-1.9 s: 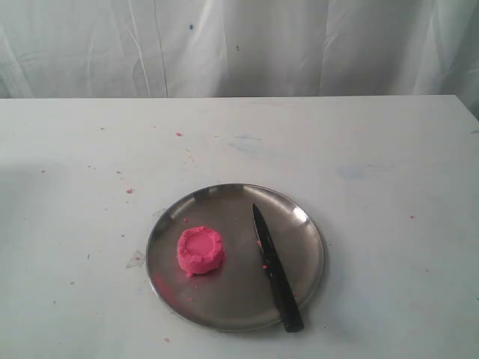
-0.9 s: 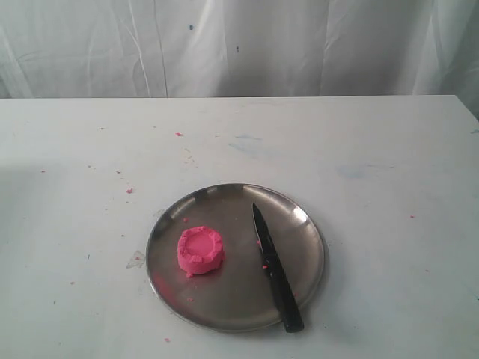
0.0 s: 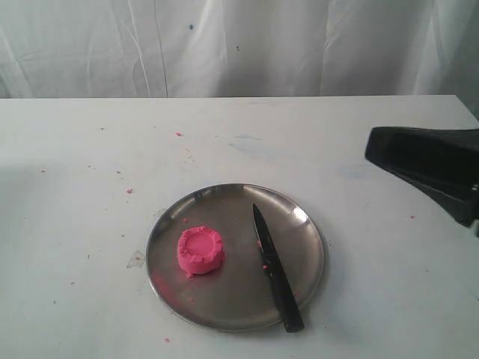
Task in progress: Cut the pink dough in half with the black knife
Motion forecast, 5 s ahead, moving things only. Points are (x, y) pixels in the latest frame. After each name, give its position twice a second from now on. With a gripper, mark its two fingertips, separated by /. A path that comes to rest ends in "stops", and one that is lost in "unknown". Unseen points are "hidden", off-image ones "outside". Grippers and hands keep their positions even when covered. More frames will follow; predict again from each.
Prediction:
black knife: (276, 270) (276, 270) (276, 270) (276, 270) (276, 270) (276, 270) (276, 270) (266, 270) (266, 213) (261, 180) (269, 148)
robot's right gripper: (372, 135)/(373, 135) (316, 177)/(326, 179) (295, 242)/(310, 246) (287, 243)/(308, 247) (273, 262)/(294, 263) (269, 274)/(290, 273) (260, 287)/(281, 286) (263, 288)/(274, 289) (267, 248)/(275, 248) (271, 207)/(279, 200) (281, 199)/(290, 189)

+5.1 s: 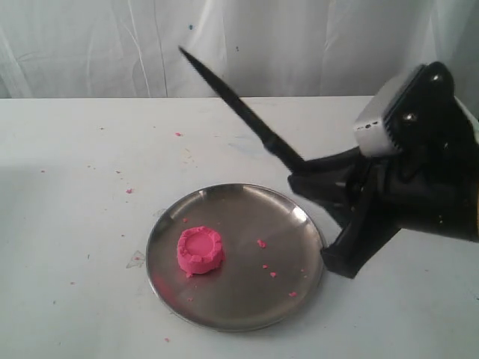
black knife: (271, 140) (353, 189) (309, 216) (264, 243) (246, 254) (247, 256) (247, 257) (235, 252) (231, 250) (231, 255) (231, 260)
robot's left gripper: outside outside outside outside outside outside (86, 214)/(89, 213) (137, 189)/(139, 189) (153, 204)/(169, 205) (164, 198)/(179, 198) (167, 206)/(182, 205)
robot's right gripper: (291, 183)/(300, 172) (372, 223)/(384, 215) (298, 298)/(307, 284) (277, 296)/(286, 283) (274, 296)/(284, 284) (267, 291)/(276, 279) (265, 280)/(273, 268) (252, 274)/(259, 263) (250, 272)/(257, 260) (248, 281)/(255, 269) (248, 278)/(255, 266)

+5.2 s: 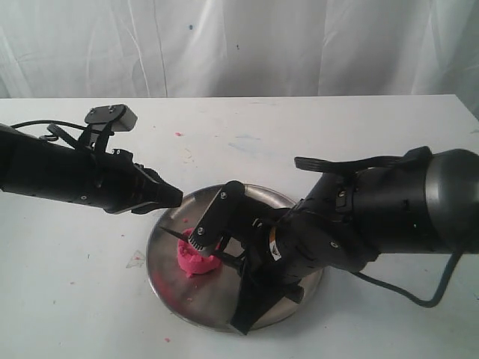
robot's left gripper: (169, 200)/(183, 199) (173, 199)/(187, 198) (176, 204)/(189, 203) (177, 214)/(191, 213) (168, 218)/(170, 218) (174, 221)/(176, 221) (173, 224)/(176, 225) (169, 234)/(171, 234) stops

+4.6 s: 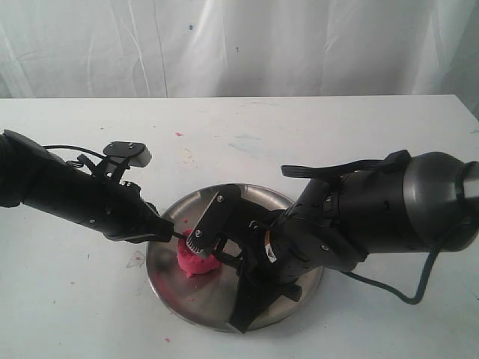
robot's left gripper: (169, 236)/(171, 236) (169, 236)/(171, 236) (169, 236)/(171, 236) (171, 240)/(173, 240) (170, 244)/(172, 244) (169, 228)/(171, 228) (165, 226)/(167, 226) (174, 222)/(176, 222) (179, 233)/(181, 233) stops
robot's right gripper: (249, 282)/(256, 270) (249, 282)/(256, 271) (250, 288)/(257, 276) (250, 288)/(257, 277) (252, 291)/(258, 279) stops

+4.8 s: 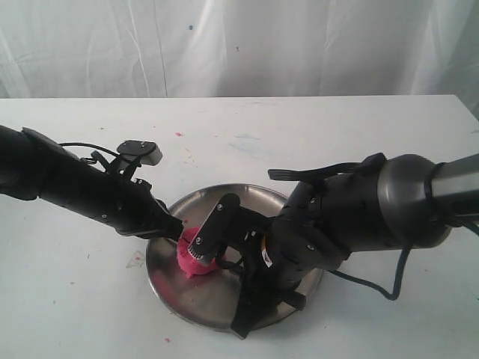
black knife: (233, 266) (233, 266) (235, 267) (239, 268) (244, 270) (248, 271) (252, 273) (257, 275) (261, 278) (259, 277) (259, 273)
robot's right gripper: (255, 291)/(261, 280) (255, 291)/(261, 280) (256, 290)/(262, 278) (262, 294)/(269, 283) (264, 294)/(270, 283) (265, 297)/(271, 285) (274, 297)/(280, 285) (283, 303)/(288, 291) (284, 304)/(290, 292) (282, 303)/(288, 291) (281, 296)/(286, 284)

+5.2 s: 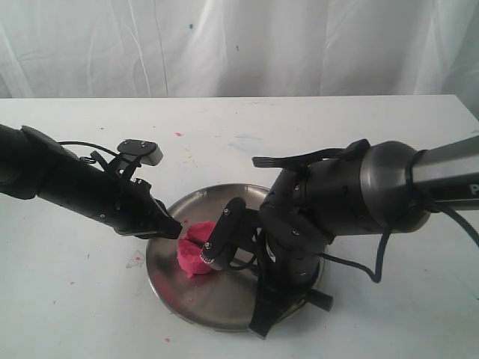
black knife: (259, 271) (257, 270) (253, 274) (253, 252) (270, 191) (286, 153) (297, 141) (304, 182) (298, 209) (289, 230) (281, 251)
robot's left gripper: (177, 233)/(179, 233) (176, 211)/(178, 211) (164, 194)/(166, 195) (162, 190)/(165, 191) (171, 189)/(173, 189) stops
robot's right gripper: (281, 295)/(287, 283) (278, 294)/(284, 282) (270, 305)/(276, 293) (273, 288)/(280, 277) (274, 216)/(288, 214) (270, 188)/(284, 189) (301, 179)/(315, 174) (290, 220)/(303, 220) (291, 233)/(303, 235) (259, 276)/(271, 279) (267, 279)/(279, 282)

